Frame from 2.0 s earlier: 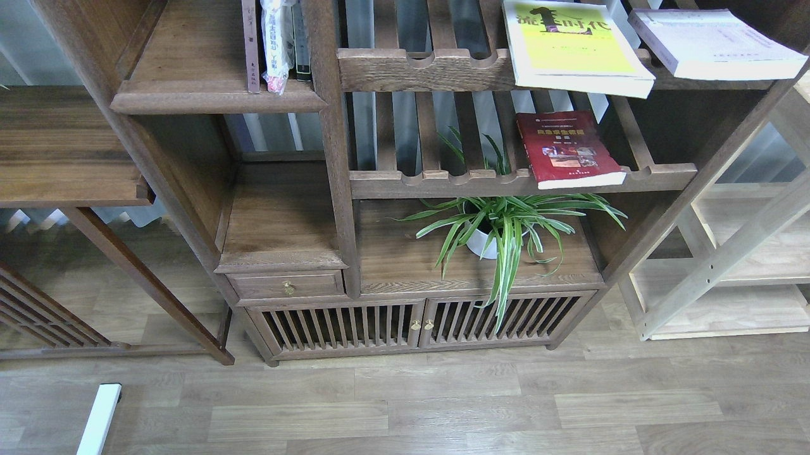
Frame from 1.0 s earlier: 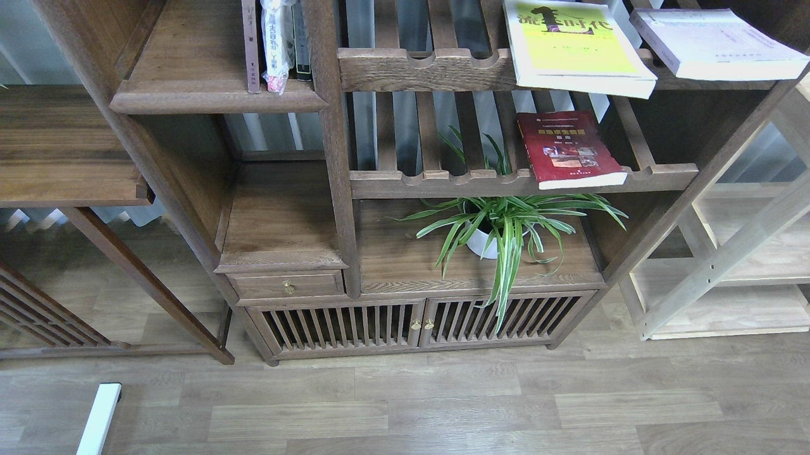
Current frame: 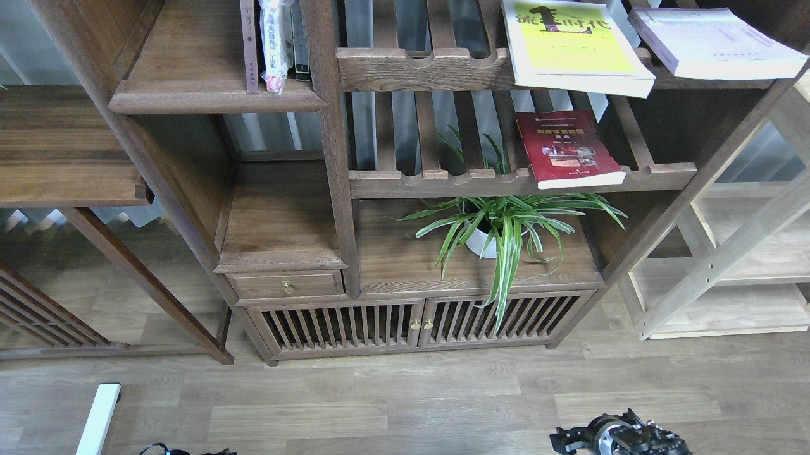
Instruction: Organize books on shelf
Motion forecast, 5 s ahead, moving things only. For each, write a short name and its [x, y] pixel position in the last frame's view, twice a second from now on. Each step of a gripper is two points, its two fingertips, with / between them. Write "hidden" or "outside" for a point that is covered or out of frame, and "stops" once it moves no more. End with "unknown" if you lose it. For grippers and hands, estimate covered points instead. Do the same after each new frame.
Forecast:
robot's left gripper: [200, 442]/outside [177, 411]/outside [177, 363]/[167, 409] [148, 338]/[142, 384] [93, 278]/[90, 324] [160, 289]/[153, 333] [216, 302]/[205, 342] [223, 302]/[211, 342] [220, 302]/[207, 341] [219, 297]/[207, 337] [221, 295]/[209, 334]
robot's right gripper: [595, 398]/[612, 444] [617, 367]/[636, 410] [627, 313]/[645, 352] [677, 293]/[694, 334] [750, 257]/[766, 299] outside outside outside outside outside outside

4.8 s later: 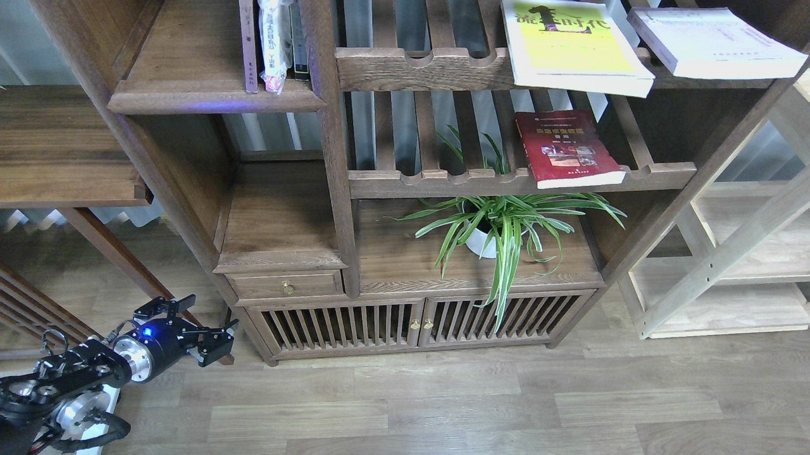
pale lavender book: [716, 44] [716, 44] [716, 44] [716, 44] [716, 44] [716, 44] [722, 42] [730, 39] [749, 23] [773, 17] [776, 32]
robot's right gripper: outside outside outside outside [786, 54]/outside [732, 43]/[790, 30] [708, 41]/[747, 29] [738, 31]/[738, 31] [782, 8]/[782, 8] [808, 8]/[808, 8] outside

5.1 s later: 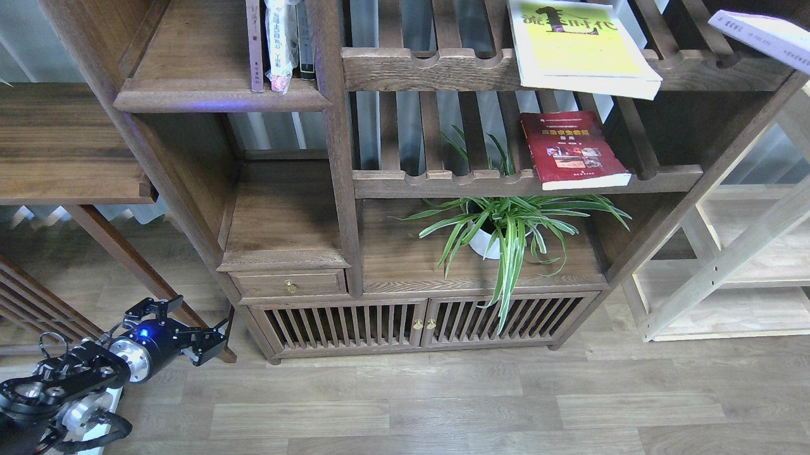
pale lavender book: [776, 37] [788, 32] [799, 37] [788, 170] [747, 246] [613, 316] [538, 347] [473, 344] [438, 347] [434, 345] [441, 337]
robot's left gripper: [208, 295]/[193, 334] [207, 296]/[193, 335] [206, 295]/[192, 334] [231, 299]/[218, 337] [294, 289]/[281, 326] [363, 297]/[346, 332] [344, 316]/[321, 349] [379, 327]/[349, 355] [401, 301]/[367, 323] [425, 315]/[388, 332] [439, 312]/[400, 325]
robot's right gripper: outside outside outside outside outside [656, 287]/[658, 287] [565, 327]/[567, 327] [499, 320]/[501, 320] [456, 322]/[457, 322] [445, 317]/[447, 316] [453, 318]/[455, 317]

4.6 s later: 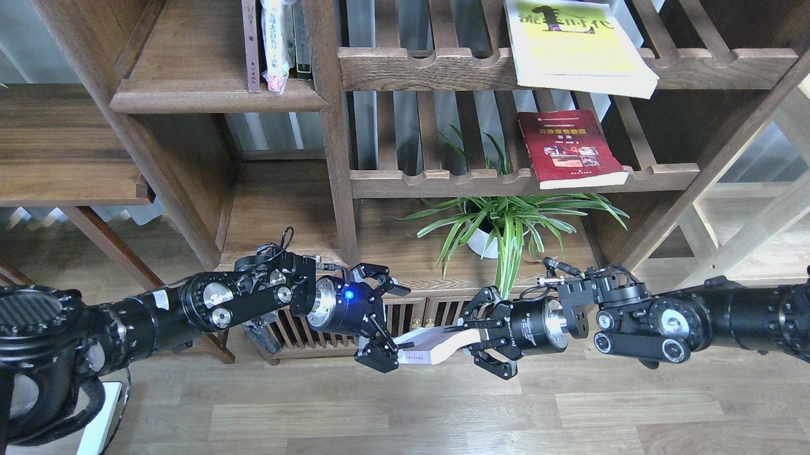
pale lavender book: [434, 344] [443, 335] [451, 326] [444, 324] [436, 328] [427, 327] [421, 321] [422, 320] [423, 318] stops
robot's left gripper: [428, 313]/[390, 329] [441, 313]/[403, 326] [439, 319]/[399, 329] [429, 330]/[389, 338] [415, 323]/[375, 330] [415, 320]/[376, 327] [417, 314]/[381, 322] [413, 319]/[376, 327] [410, 315]/[373, 329] [415, 324]/[405, 328] [415, 329]/[415, 329]
robot's right gripper: [446, 316]/[447, 316] [457, 316]/[459, 316] [476, 303]/[477, 303] [469, 300]/[471, 300] [461, 302]/[463, 301] [439, 303]/[440, 303] [427, 296]/[429, 295] [433, 295]/[435, 294] [434, 294]/[436, 294] [435, 295]/[436, 294] [434, 294]/[446, 290]

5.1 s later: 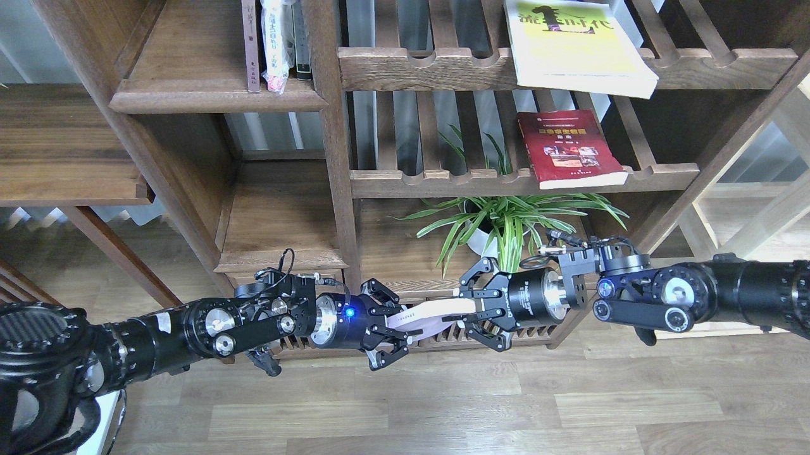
pale lavender book: [430, 317] [414, 283] [398, 249] [353, 208] [237, 138] [117, 67] [134, 35] [132, 23] [133, 24] [161, 23] [190, 21]
robot's left gripper: [415, 329]/[415, 329] [410, 333]/[409, 333] [439, 277]/[438, 277] [346, 220]/[346, 221] [256, 159]/[256, 160] [123, 76]/[123, 77] [152, 27]/[153, 29] outside outside outside outside
robot's right gripper: [434, 287]/[452, 284] [503, 254]/[535, 259] [643, 263]/[680, 279] [685, 300]/[724, 321] [697, 308]/[738, 328] [687, 307]/[728, 327] [692, 307]/[733, 327] [696, 311]/[738, 331] stops

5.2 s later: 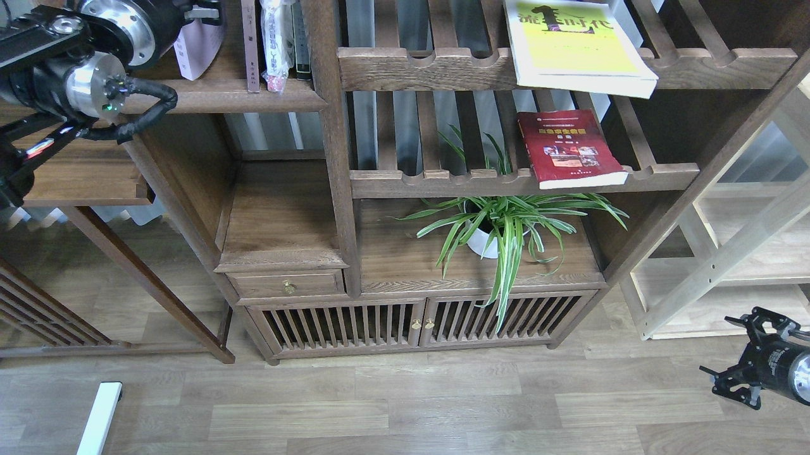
pale lavender book: [200, 23] [224, 24] [232, 30] stops
thin mauve-brown book: [251, 38] [256, 38] [266, 38] stops
robot's left gripper: outside outside outside/[233, 21] outside/[220, 30] outside/[228, 27] outside/[225, 28] outside/[207, 41] [181, 5]/[175, 69] [146, 128]/[135, 183] [196, 269]/[179, 314] [263, 380]/[245, 422]
robot's right gripper: [705, 316]/[748, 337] [705, 317]/[748, 337] [706, 317]/[749, 337] [706, 317]/[749, 337] [707, 321]/[750, 341] [707, 323]/[751, 343] [708, 325]/[751, 345] [708, 326]/[752, 346] [708, 325]/[751, 346] [707, 271]/[747, 291] [761, 222]/[807, 239]

